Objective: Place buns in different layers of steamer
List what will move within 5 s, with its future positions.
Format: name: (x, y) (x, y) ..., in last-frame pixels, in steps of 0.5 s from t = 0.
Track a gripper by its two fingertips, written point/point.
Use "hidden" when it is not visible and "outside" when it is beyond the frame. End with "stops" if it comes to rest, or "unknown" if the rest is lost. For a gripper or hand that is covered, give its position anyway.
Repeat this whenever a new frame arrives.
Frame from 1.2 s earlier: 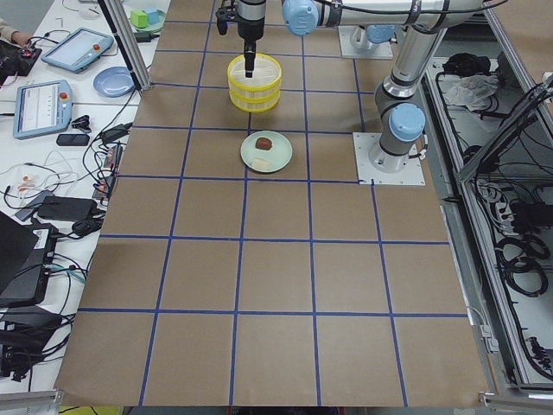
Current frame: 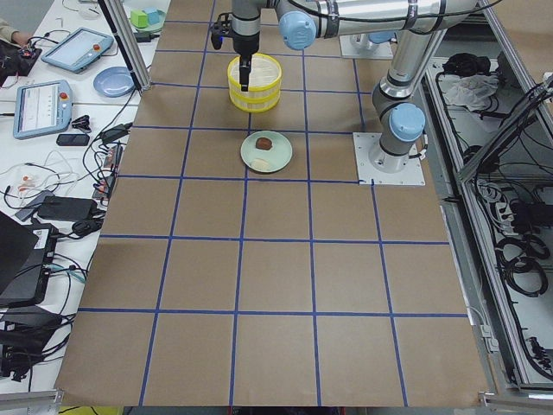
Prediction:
white bun: (260, 163) (260, 163) (260, 163) (260, 163) (259, 161) (256, 154) (253, 118) (251, 86) hidden hidden (250, 93)
yellow steamer layer: (254, 76) (254, 76) (254, 76) (255, 70) (257, 53) (263, 19) (269, 9) (275, 1) (275, 1) (275, 1) (271, 3)
robot's left gripper: (245, 92)/(247, 74) (241, 127)/(243, 108) (242, 152)/(244, 133) (253, 166)/(254, 149) (259, 166)/(259, 158) (252, 150)/(252, 149) (246, 110)/(246, 109) (250, 82)/(250, 80) (253, 78)/(252, 77) (251, 82)/(249, 77) (243, 91)/(237, 73)
robot's right gripper: outside (256, 26)/(258, 12) (258, 60)/(260, 48) (260, 59)/(260, 57) (260, 40)/(260, 38) outside outside stops

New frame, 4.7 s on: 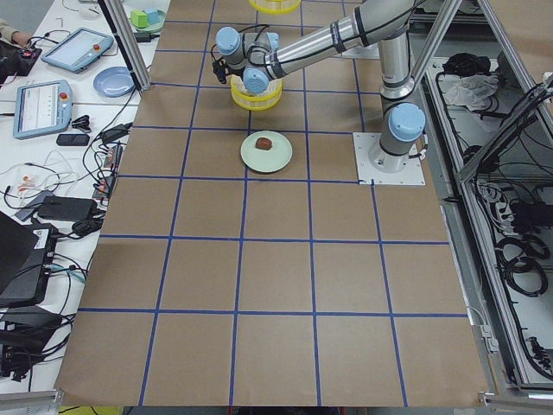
brown bun: (264, 144) (264, 144) (264, 144) (264, 144) (264, 144) (261, 138) (253, 121) (245, 104) (244, 79) (247, 64) (252, 71)
yellow steamer layer: (275, 1) (269, 5) (262, 32) (256, 61) (255, 71) stops
robot's left gripper: (250, 86)/(246, 75) (240, 99)/(236, 81) (245, 127)/(246, 109) (263, 145)/(266, 126) (268, 149)/(270, 132) (266, 147)/(267, 140) (256, 134)/(256, 132) (248, 107)/(248, 106) (250, 76)/(249, 74) (252, 57)/(251, 55) (252, 60)/(252, 58)
robot's right gripper: outside outside (258, 39)/(258, 38) (258, 55)/(258, 53) (259, 56)/(259, 55) (260, 58)/(260, 57) (260, 59)/(261, 58) (259, 60)/(260, 59) (257, 55)/(258, 47) (259, 3)/outside outside

